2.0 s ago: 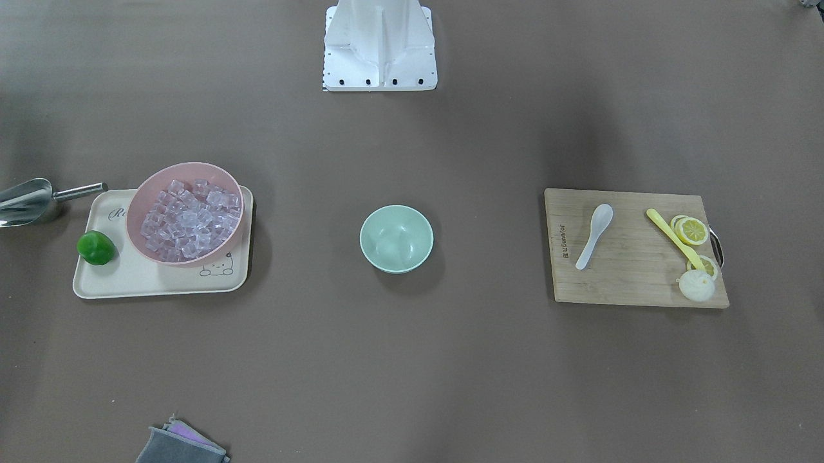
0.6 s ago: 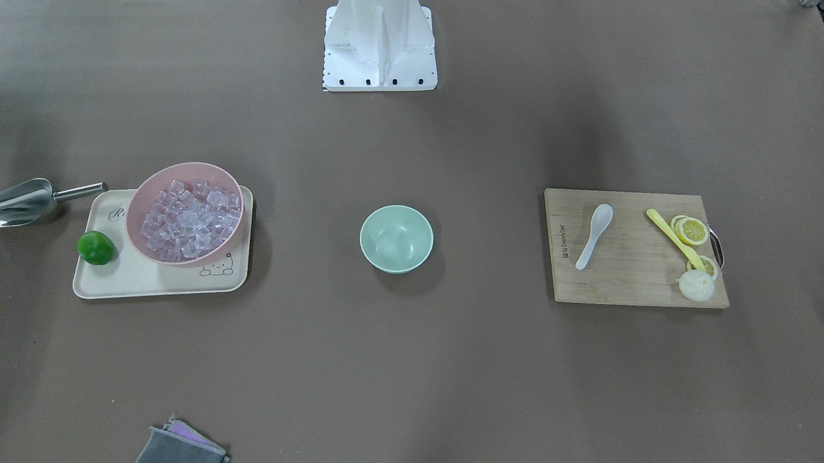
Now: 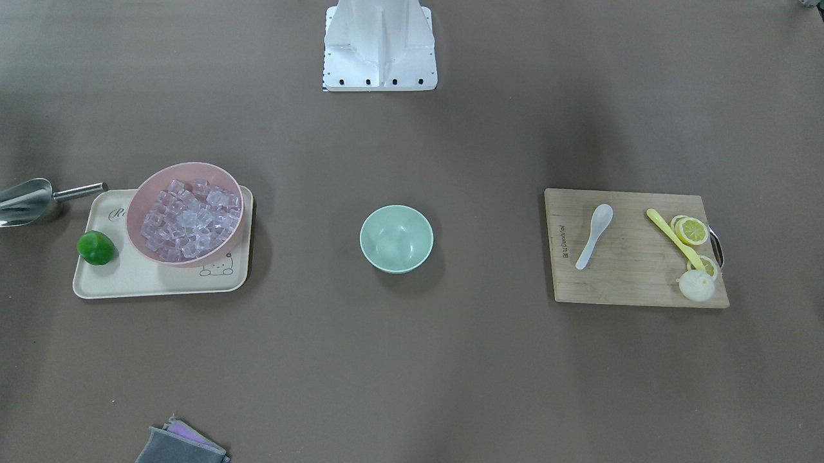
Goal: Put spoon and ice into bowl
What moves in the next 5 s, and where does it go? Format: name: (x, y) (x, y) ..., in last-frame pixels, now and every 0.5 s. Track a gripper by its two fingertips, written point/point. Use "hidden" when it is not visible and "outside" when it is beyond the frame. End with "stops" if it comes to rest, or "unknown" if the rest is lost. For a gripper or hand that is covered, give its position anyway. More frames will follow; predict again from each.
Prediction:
robot's left gripper: outside outside outside/(802, 174) (676, 231)/(628, 205) (611, 257)/(567, 233) (610, 269)/(570, 247) (602, 263)/(575, 247) (604, 258)/(578, 244) (595, 252)/(575, 241) (588, 241)/(581, 237) (587, 227)/(580, 223)

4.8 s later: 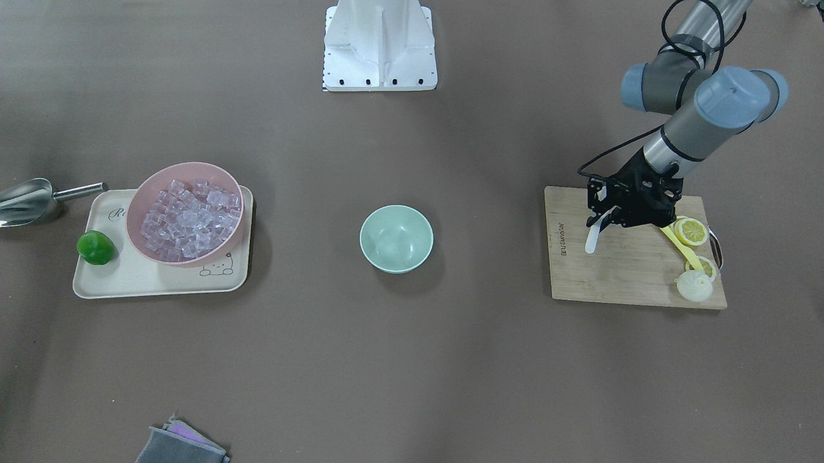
white ceramic spoon: (599, 219) (579, 219) (527, 223) (491, 226) (467, 227) (453, 228) (451, 228) (449, 228) (446, 228) (420, 234) (394, 239)
robot's left gripper: (594, 231)/(587, 227) (564, 227)/(556, 224) (520, 230)/(512, 226) (488, 237)/(480, 234) (466, 236)/(458, 233) (448, 236)/(440, 232) (447, 236)/(440, 232) (446, 235)/(439, 231) (446, 234)/(439, 231) (440, 232)/(432, 229) (390, 236)/(382, 232)
robot's right gripper: outside (61, 189)/outside (149, 196)/(91, 213) (189, 211)/(137, 219) (201, 220)/(152, 226) (201, 224)/(156, 228) (205, 222)/(161, 225) (212, 220)/(170, 223) (205, 224)/(186, 225) (202, 226)/(188, 227) (200, 217)/(185, 218)

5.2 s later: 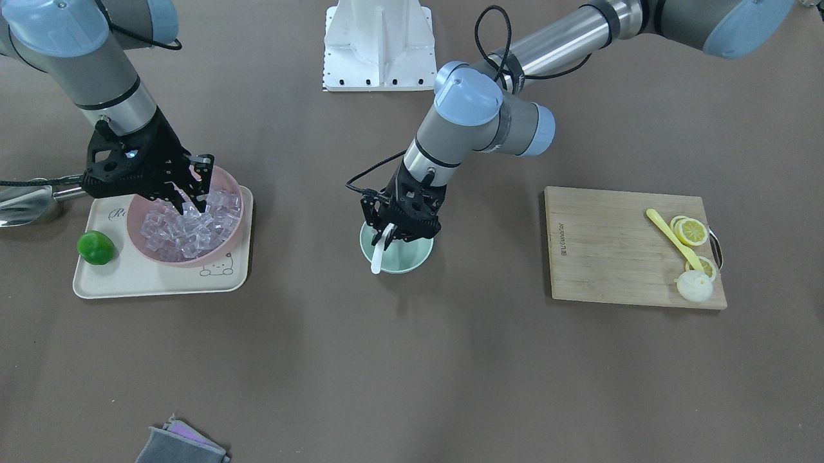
white ceramic spoon: (384, 242) (390, 247) (396, 253) (400, 257) (399, 255) (398, 255) (396, 254) (389, 251) stops
clear ice cube: (192, 210) (209, 209) (226, 208) (248, 211) (294, 232) (349, 236) (400, 239) (408, 238) stops
robot's left gripper: (380, 249)/(373, 245) (389, 264)/(381, 261) (404, 271)/(397, 267) (407, 267)/(389, 258) (548, 276)/(501, 253) (671, 268)/(623, 242) (676, 272)/(629, 247) (677, 275)/(630, 251) (725, 282)/(675, 264) outside/(784, 257) outside
robot's right gripper: (206, 214)/(190, 216) (222, 209)/(207, 211) (243, 206)/(227, 208) (257, 210)/(242, 213) (309, 241)/(293, 243) (377, 269)/(362, 270) (410, 253)/(395, 254) (428, 245)/(389, 245) (345, 228)/(290, 228) (123, 219)/(60, 220) (3, 229)/outside

